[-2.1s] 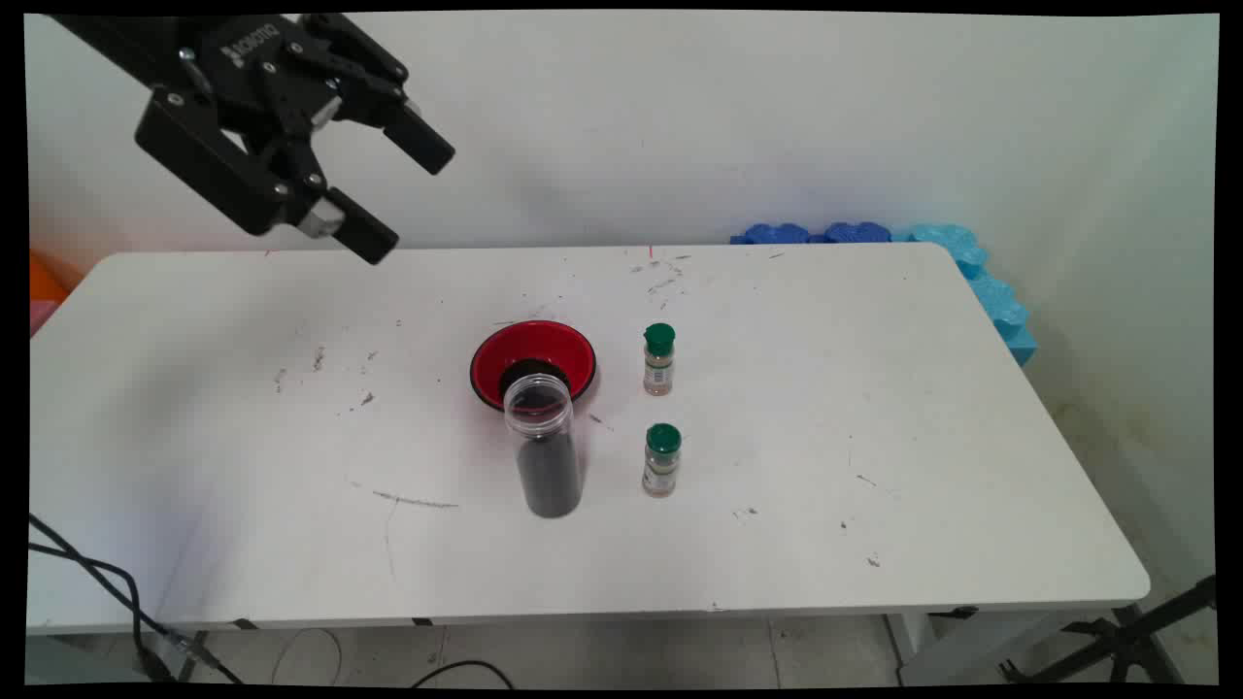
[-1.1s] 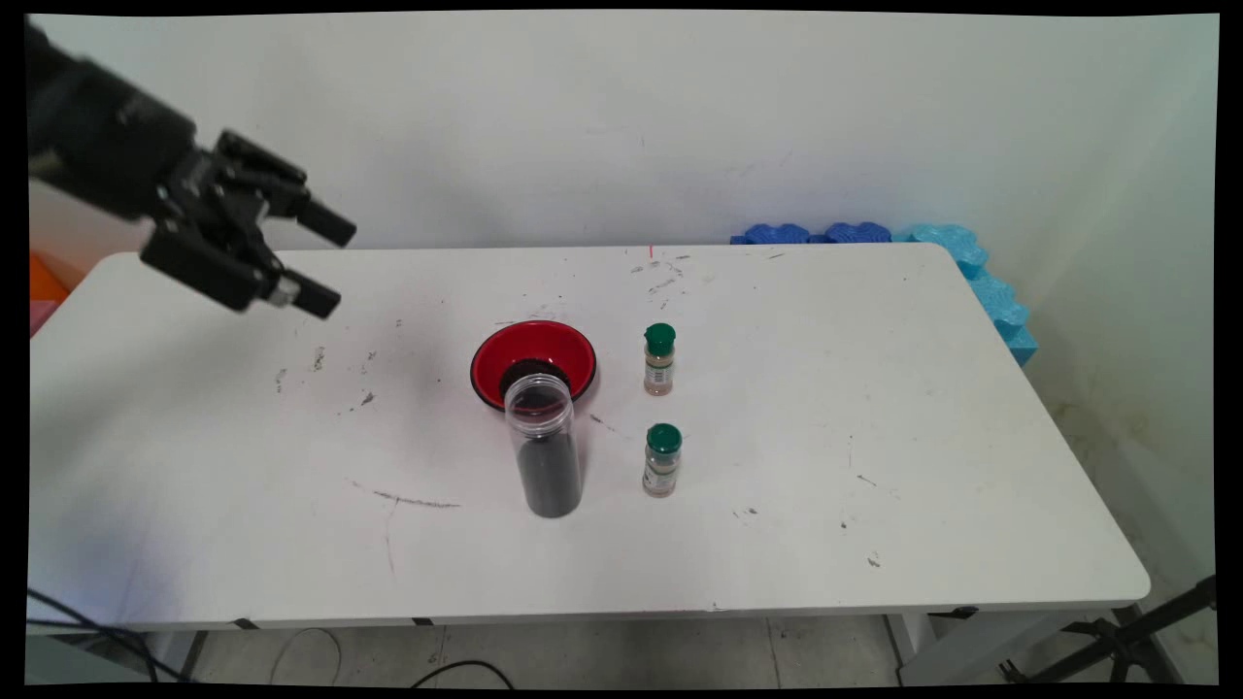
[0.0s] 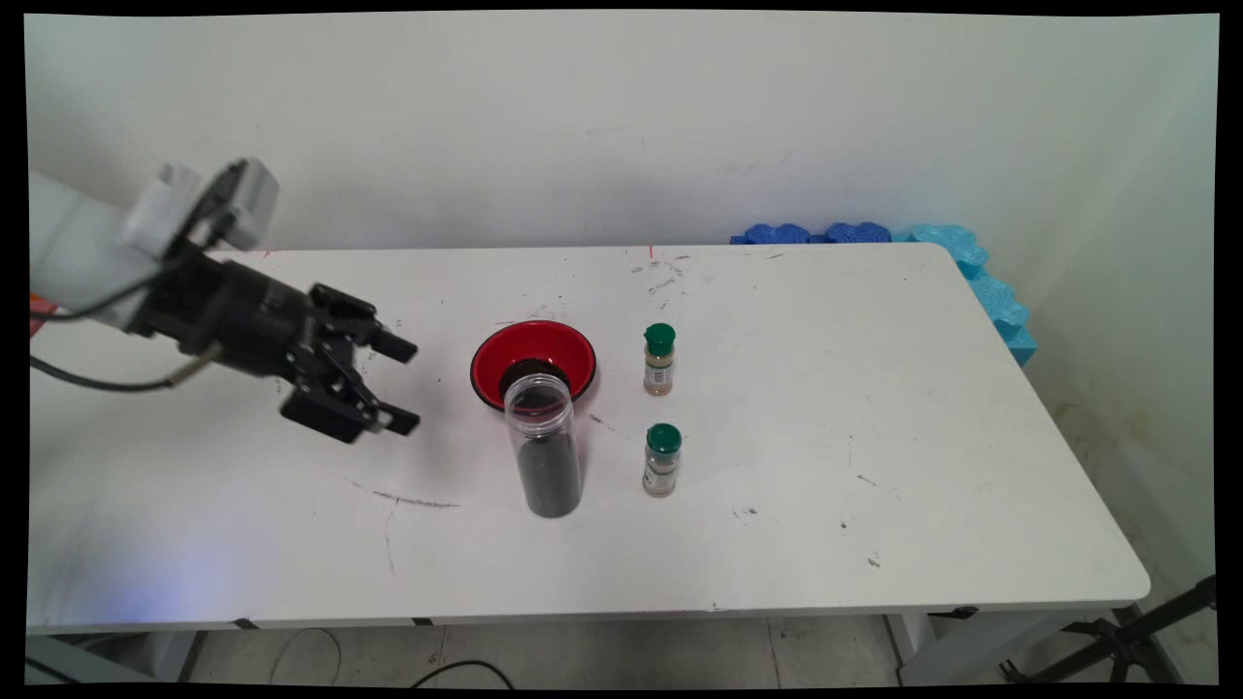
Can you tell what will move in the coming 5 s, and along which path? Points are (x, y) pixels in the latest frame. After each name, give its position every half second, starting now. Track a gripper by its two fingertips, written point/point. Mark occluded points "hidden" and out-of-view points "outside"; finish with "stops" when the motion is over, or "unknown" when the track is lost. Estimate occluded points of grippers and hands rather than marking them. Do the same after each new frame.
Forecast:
clear jar of black grains: (546, 447) (546, 447) (546, 447) (546, 446) (546, 444) (546, 442) (543, 436) (532, 419) (511, 383) (497, 355) (492, 350)
black two-finger gripper: (414, 425)/(412, 355) (476, 468)/(470, 397) (512, 478)/(503, 408) (533, 479)/(519, 412) (545, 474)/(531, 413) (557, 470)/(542, 415) (558, 461)/(543, 410) (548, 443)/(534, 393) (527, 410)/(517, 360) (514, 380)/(507, 335) (511, 369)/(504, 333)

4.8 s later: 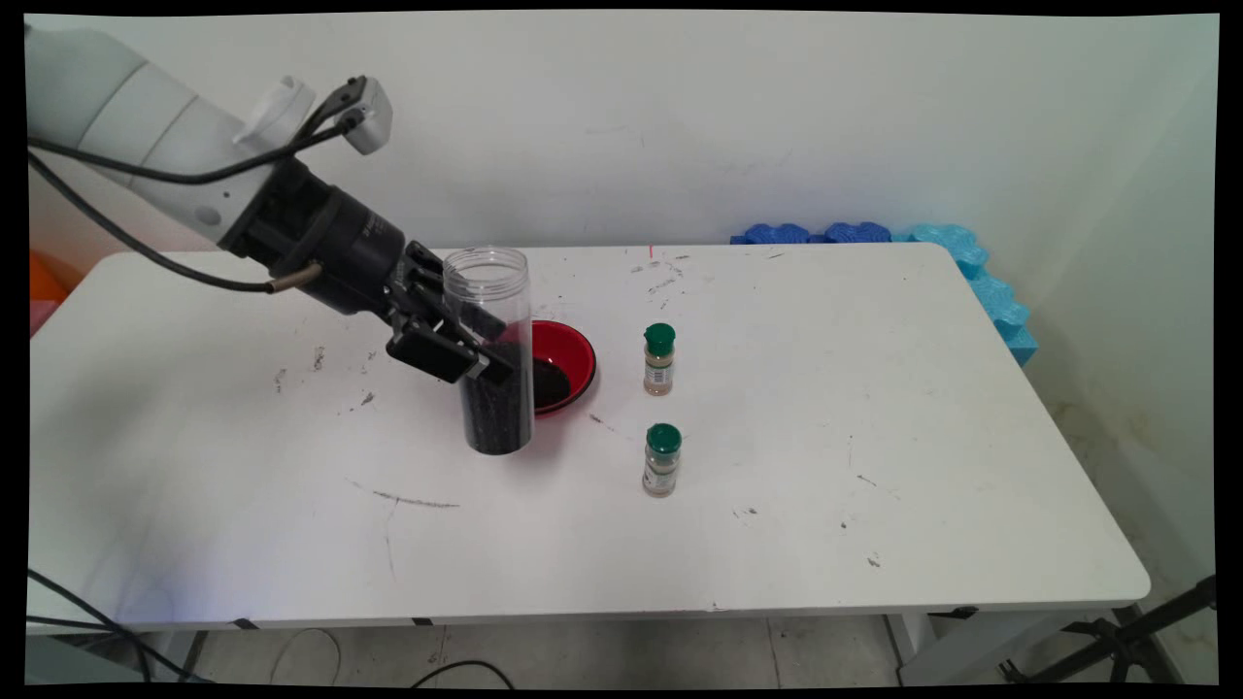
clear jar of black grains: (491, 349) (493, 352) (495, 357) (477, 389) (473, 400) (483, 404) (507, 401) (530, 397) (552, 392) (559, 372) (570, 351)
black two-finger gripper: (509, 371)/(503, 330) (513, 367)/(505, 337) (517, 369)/(507, 353) (499, 395)/(491, 385) (495, 400)/(482, 399) (506, 397)/(482, 407) (530, 383)/(493, 404) (553, 368)/(505, 399) (575, 357)/(522, 394) (577, 334)/(530, 378) (582, 313)/(542, 362)

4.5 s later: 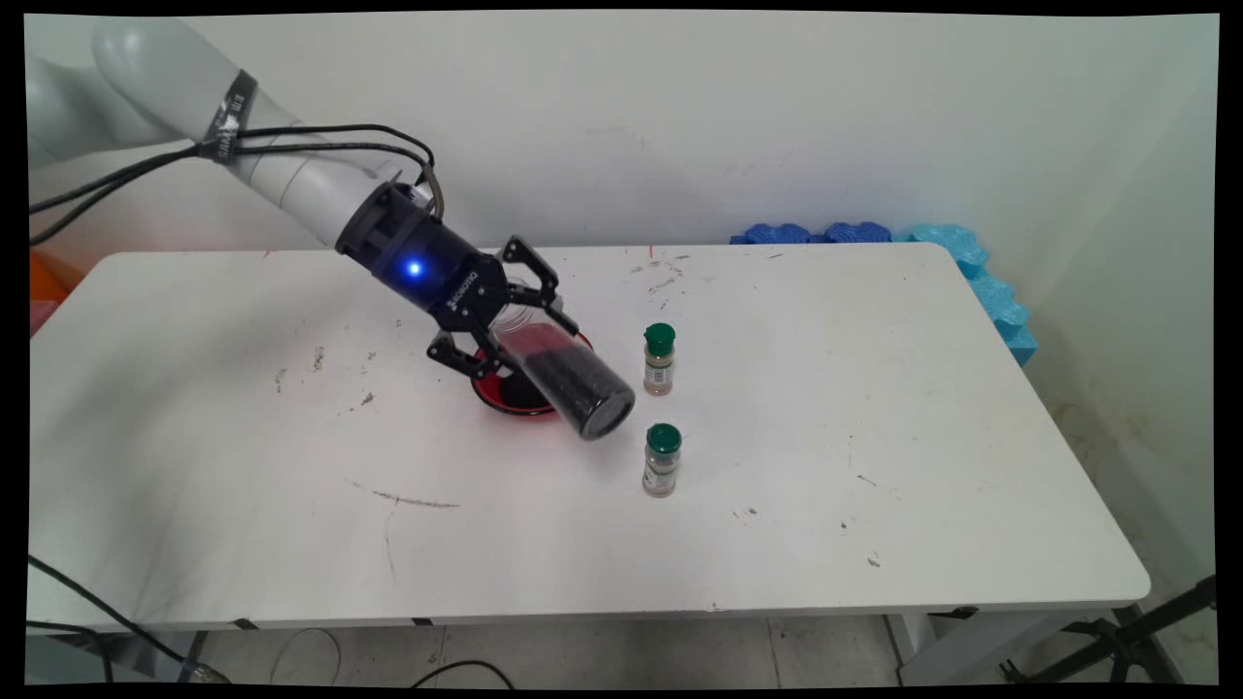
clear jar of black grains: (559, 371) (570, 349) (581, 327) (590, 310) (595, 297) (598, 284) (599, 274) stops
black two-finger gripper: (577, 332)/(530, 377) (582, 312)/(543, 361) (587, 291)/(555, 346) (591, 275)/(566, 334) (592, 266)/(573, 324) (592, 256)/(575, 314) (592, 248)/(577, 307) stops

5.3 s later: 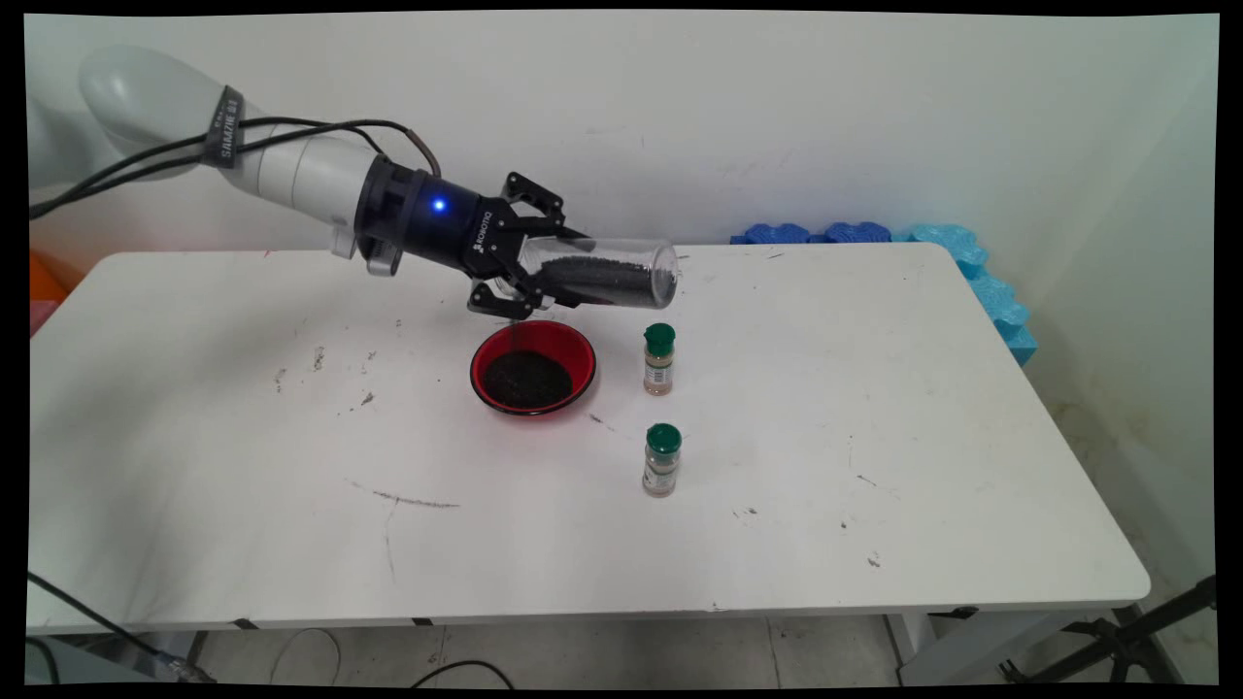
clear jar of black grains: (598, 272) (593, 284) (586, 292) (576, 296) (563, 303) (562, 286) (559, 272) (554, 271) (557, 275) stops
black two-finger gripper: (594, 245)/(577, 303) (592, 251)/(569, 311) (589, 255)/(561, 315) (584, 260)/(550, 313) (575, 266)/(536, 311) (578, 266)/(546, 292) (580, 268)/(556, 273) (577, 281)/(564, 263) (579, 297)/(566, 261) (585, 295)/(571, 250) (585, 299)/(572, 252)

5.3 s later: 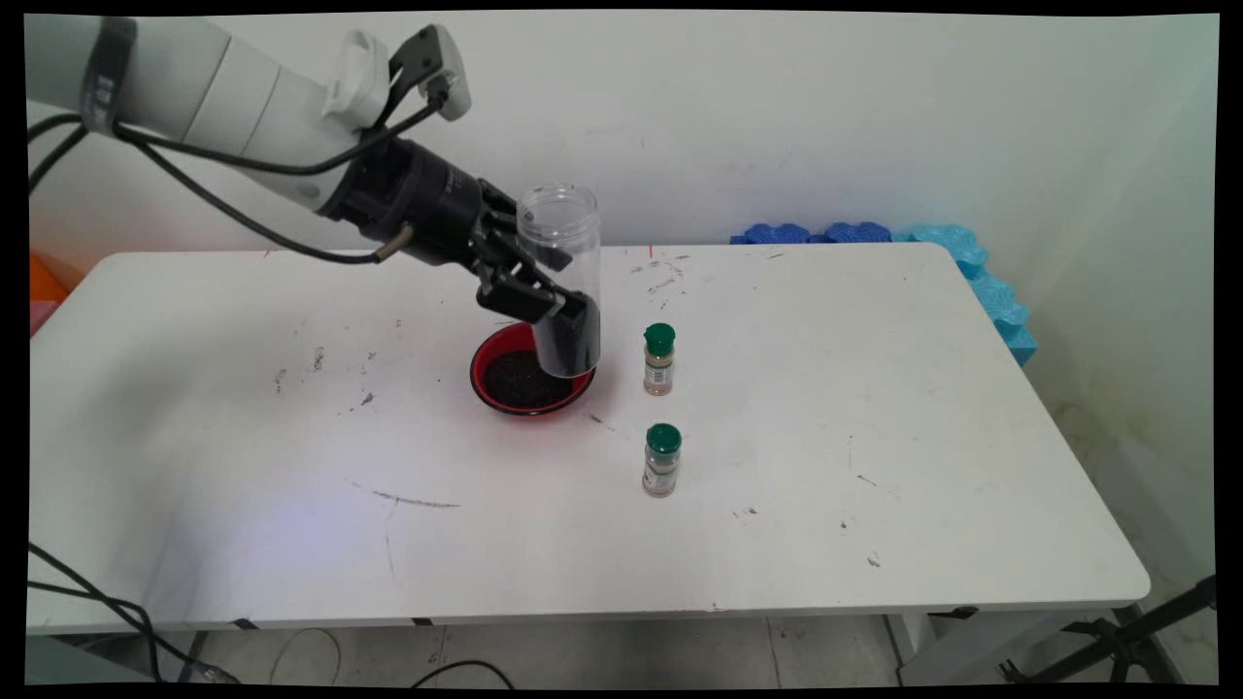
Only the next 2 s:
clear jar of black grains: (563, 280) (550, 323) (558, 360) (566, 395) (575, 431)
black two-finger gripper: (583, 309)/(569, 260) (568, 354)/(556, 304) (574, 388)/(562, 338) (582, 421)/(568, 371) (590, 454)/(575, 404)

